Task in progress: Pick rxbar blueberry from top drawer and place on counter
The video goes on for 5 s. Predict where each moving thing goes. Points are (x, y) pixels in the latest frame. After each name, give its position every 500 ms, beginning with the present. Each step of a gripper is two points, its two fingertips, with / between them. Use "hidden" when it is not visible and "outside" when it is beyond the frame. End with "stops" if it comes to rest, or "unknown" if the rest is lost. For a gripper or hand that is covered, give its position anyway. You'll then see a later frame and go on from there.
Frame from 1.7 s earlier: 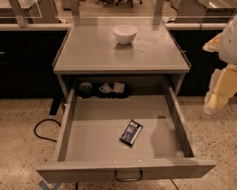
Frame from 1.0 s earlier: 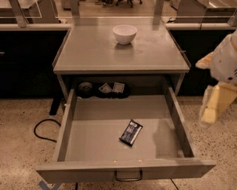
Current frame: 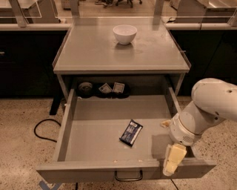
robot gripper with yellow fingers: (161, 124)/(167, 173) (162, 118)/(167, 169) (154, 96)/(153, 147) (150, 95)/(147, 142) (145, 98)/(139, 142) (138, 106)/(131, 145) (135, 113)/(128, 149) (134, 115)/(128, 150) (132, 114)/(126, 148) (129, 111)/(126, 139) (135, 100)/(133, 114)

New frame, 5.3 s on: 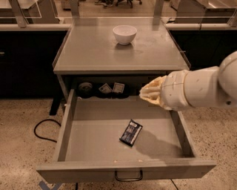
robot gripper with yellow fingers: (141, 91)/(140, 95) (146, 83)/(145, 88) (147, 80)/(146, 85) (147, 77)/(146, 88) (149, 69)/(145, 98) (153, 58)/(148, 108) (157, 47)/(151, 118) (155, 50)/(153, 118) (153, 53)/(155, 118) (153, 63)/(156, 122) (153, 69)/(157, 124)

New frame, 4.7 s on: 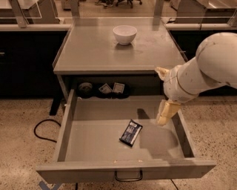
robot gripper with yellow fingers: (156, 69)/(158, 124) (152, 69)/(157, 124) (146, 76)/(152, 129) (137, 87)/(147, 136) (129, 98)/(141, 143) (127, 103)/(140, 146) (125, 108)/(138, 149) (127, 110)/(139, 148) (134, 115)/(141, 147) stops

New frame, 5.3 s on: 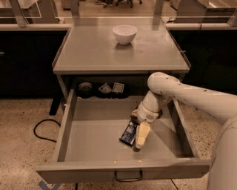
dark blue rxbar: (131, 133) (131, 133) (131, 133) (132, 141) (131, 145) (124, 145) (116, 135) (117, 126) (129, 110) (125, 101) (128, 99)
robot gripper with yellow fingers: (131, 114)/(138, 147) (131, 115)/(136, 143) (131, 119)/(134, 135) (132, 129)/(134, 134) (130, 132)/(132, 136) (123, 135)/(124, 140) (114, 123)/(116, 131) (115, 112)/(117, 120) (126, 96)/(129, 103) (122, 87)/(124, 93) (125, 85)/(127, 91)

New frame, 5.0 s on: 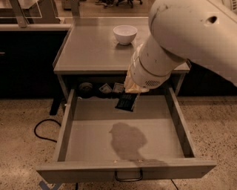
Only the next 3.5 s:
dark blue rxbar: (128, 99) (133, 85) (139, 71) (143, 58) (143, 55) (141, 57) stops
robot gripper with yellow fingers: (125, 85)/(127, 91) (130, 72)/(132, 77) (135, 58)/(137, 63) (140, 45)/(142, 50) (139, 44)/(141, 48) (137, 46)/(138, 51) stops

